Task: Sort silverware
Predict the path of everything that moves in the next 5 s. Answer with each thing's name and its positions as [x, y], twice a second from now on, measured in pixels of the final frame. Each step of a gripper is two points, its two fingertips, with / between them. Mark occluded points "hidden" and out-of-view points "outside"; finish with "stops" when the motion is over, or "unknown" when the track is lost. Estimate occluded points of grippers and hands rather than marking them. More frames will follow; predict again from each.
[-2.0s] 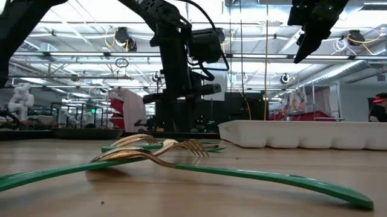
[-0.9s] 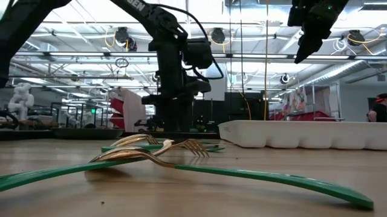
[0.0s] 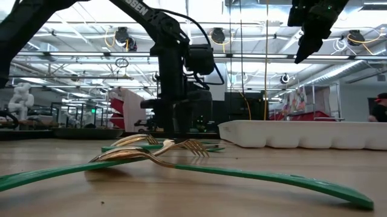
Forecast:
green-handled gold knife: [180, 143] [180, 143] [180, 143] [180, 143] [180, 143] [180, 143] [180, 143] [180, 143] [178, 143] [175, 143] [172, 125]
robot's left gripper: [170, 137]/[182, 137] [165, 155]/[175, 155] [170, 153]/[171, 153] [172, 141]/[172, 141] [180, 131]/[182, 131] [181, 128]/[192, 127] [172, 128]/[184, 130] [164, 144]/[176, 146] [162, 158]/[163, 158] [167, 144]/[168, 144] [166, 125]/[167, 125]

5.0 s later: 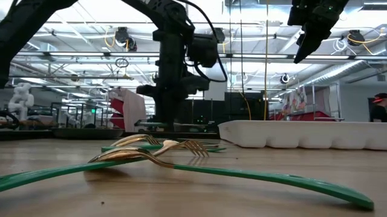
green-handled gold knife: [172, 125] [186, 142] [186, 142] [186, 142] [186, 142] [186, 142] [188, 142] [191, 142] [193, 142] [194, 116] [222, 100]
robot's left gripper: [166, 125]/[167, 125] [188, 103]/[188, 103] [172, 37]/[172, 37] outside outside outside stops
robot's right gripper: [298, 58]/[295, 63] [296, 58]/[294, 63] [256, 57]/[259, 68] [191, 89]/[203, 101] [194, 107]/[208, 110] [193, 135]/[210, 135] [187, 144]/[206, 144] [200, 156]/[202, 156] [198, 145]/[198, 145] [194, 117]/[194, 117] [215, 92]/[215, 92]

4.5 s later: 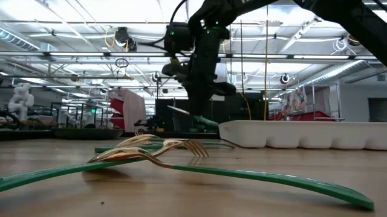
green-handled gold knife: [194, 116] [222, 100] [250, 83] [259, 96] [264, 117] hidden hidden hidden hidden hidden hidden
robot's left gripper: outside outside outside outside outside outside outside outside outside [95, 1]/[95, 0] outside
robot's right gripper: [194, 117]/[194, 117] [215, 92]/[215, 92] [250, 76]/[250, 76] [262, 102]/[262, 102] [264, 118]/[264, 118] [268, 130]/[268, 130] [263, 141]/[263, 141] [260, 140]/[267, 142] [249, 104]/[258, 105] [227, 41]/[230, 48] [190, 65]/[196, 78]

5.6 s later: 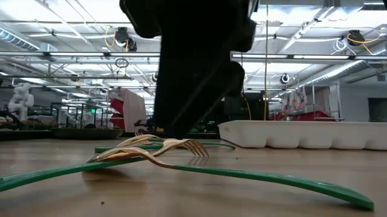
green-handled gold spoon: [230, 172] [229, 173] [227, 175] [226, 179] [226, 180] [226, 180] [219, 173] [221, 114] [192, 47] hidden [246, 10]
green-handled gold fork: [94, 165] [94, 165] [95, 166] [100, 167] stops
robot's right gripper: [160, 124]/[173, 134] [135, 122]/[153, 131] [125, 153]/[147, 158] [128, 117]/[150, 128] [140, 170]/[164, 171] [141, 187]/[160, 182] outside [163, 141]/[163, 141] [168, 50]/[168, 50] outside [244, 4]/[244, 4]

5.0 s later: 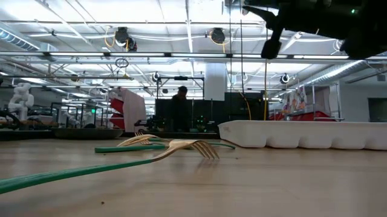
robot's right gripper: [244, 4]/[244, 4] outside outside outside outside outside outside outside outside outside outside

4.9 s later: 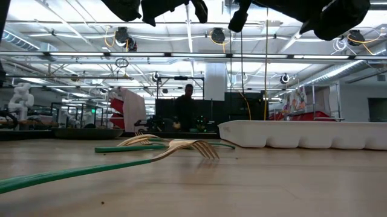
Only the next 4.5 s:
green-handled gold spoon: hidden hidden hidden hidden [194, 33] [197, 37] [208, 53] [222, 62] [236, 65] [241, 74]
robot's left gripper: outside outside [208, 2]/[208, 2] [200, 31]/[200, 31] [196, 39]/[196, 39] [197, 42]/[197, 41] [204, 48]/[204, 47] [219, 64]/[219, 64] [236, 61]/[236, 60] [236, 77]/[236, 77]
robot's right gripper: outside outside outside [255, 6]/[257, 25] [270, 39]/[275, 56] [271, 33]/[274, 51] stops

